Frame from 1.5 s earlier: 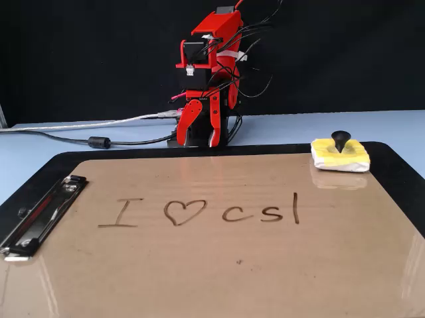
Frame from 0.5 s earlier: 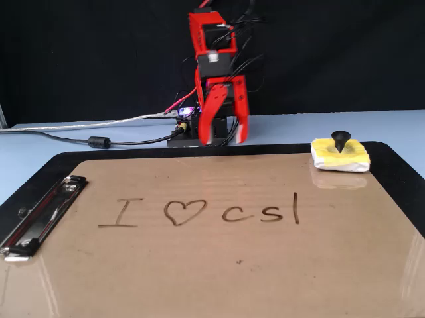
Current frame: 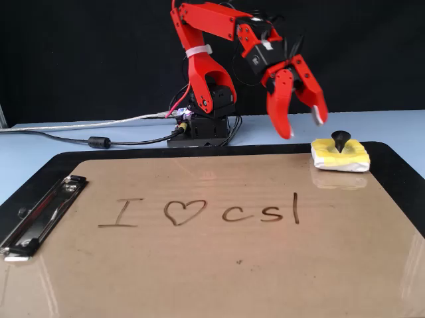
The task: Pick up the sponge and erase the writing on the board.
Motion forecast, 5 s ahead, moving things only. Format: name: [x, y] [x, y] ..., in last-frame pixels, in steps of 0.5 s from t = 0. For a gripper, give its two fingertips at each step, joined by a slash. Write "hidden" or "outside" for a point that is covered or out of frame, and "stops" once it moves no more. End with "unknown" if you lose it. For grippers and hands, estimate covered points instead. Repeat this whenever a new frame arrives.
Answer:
yellow and white sponge with black knob: [340, 154] [340, 154] [340, 154] [340, 154] [340, 154] [340, 154] [340, 154] [341, 154] [341, 155] [341, 156] [308, 165]
red robot gripper: [290, 138]/[321, 124] [311, 136]/[339, 120] [333, 134]/[356, 117] [348, 135]/[368, 116] [344, 143]/[362, 125] [340, 151]/[356, 134] [339, 154]/[352, 138] [339, 154]/[350, 139] [341, 156]/[351, 140] [340, 158]/[352, 141] [305, 163]/[322, 152]

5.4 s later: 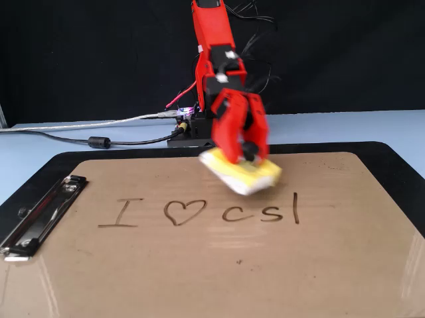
yellow and white sponge with black knob: [241, 170] [168, 171] [146, 175] [136, 174] [112, 194] [125, 214] [129, 217] [112, 215] [126, 212] [130, 214] [162, 217]
red robot gripper: [236, 162]/[261, 159] [158, 164]/[181, 170] [136, 169]/[158, 176] [124, 170]/[145, 177] [94, 193]/[112, 200] [106, 217]/[123, 221] [110, 221]/[127, 224] [92, 218]/[108, 222] [106, 217]/[123, 222] [111, 219]/[128, 223] [145, 221]/[163, 223]

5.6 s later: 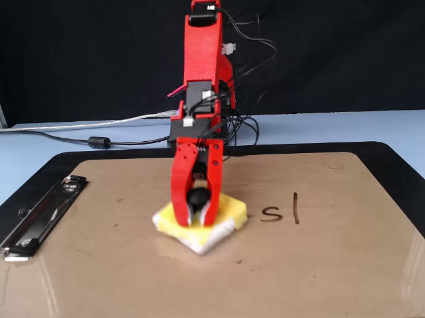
yellow and white sponge with black knob: [200, 220] [179, 184] [169, 190] [179, 202] [201, 210] [218, 200] [234, 190] [249, 185] [264, 181] [274, 181] [276, 188]
red robot gripper: [187, 225]/[205, 224] [167, 187]/[182, 189] [153, 191]/[169, 194] [161, 204]/[178, 207] [187, 213]/[205, 214] [208, 203]/[224, 203] [228, 193]/[244, 192] [247, 189]/[262, 186] [266, 185]/[281, 181] [278, 186]/[293, 181] [282, 192]/[296, 188]

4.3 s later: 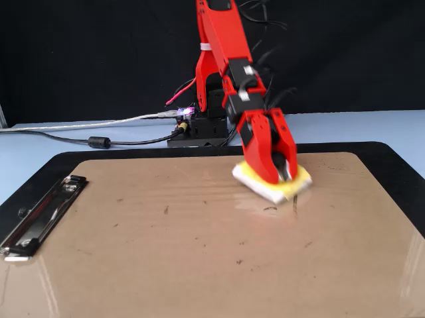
yellow and white sponge with black knob: [273, 179] [275, 185] [278, 191] [280, 197] [267, 174] [254, 175] [220, 176] [198, 177] [180, 181] [162, 185] [166, 179]
red robot gripper: [277, 183]/[292, 178] [280, 190]/[295, 185] [284, 197]/[298, 192] [288, 203]/[301, 199] [273, 179]/[286, 176] [258, 179]/[271, 177] [217, 180]/[232, 181] [191, 181]/[206, 183] [169, 184]/[184, 187] [147, 188]/[162, 191] [151, 182]/[166, 186]

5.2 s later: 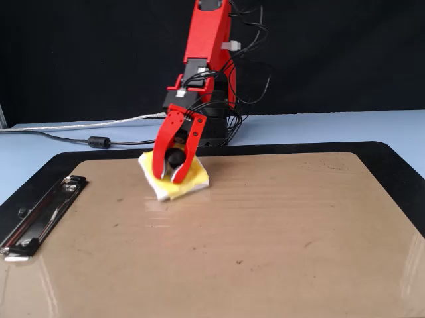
yellow and white sponge with black knob: [174, 174] [172, 181] [202, 176] [232, 171] [262, 166] [285, 160] [308, 154] [324, 156] [336, 159] stops
red robot gripper: [159, 178]/[175, 182] [155, 184]/[170, 187] [192, 179]/[206, 180] [228, 174]/[243, 173] [264, 170]/[279, 166] [293, 164]/[305, 157] [321, 158]/[330, 149] [339, 160]/[349, 150] [351, 160]/[363, 151] [334, 134]/[353, 124] [267, 109]/[294, 103]

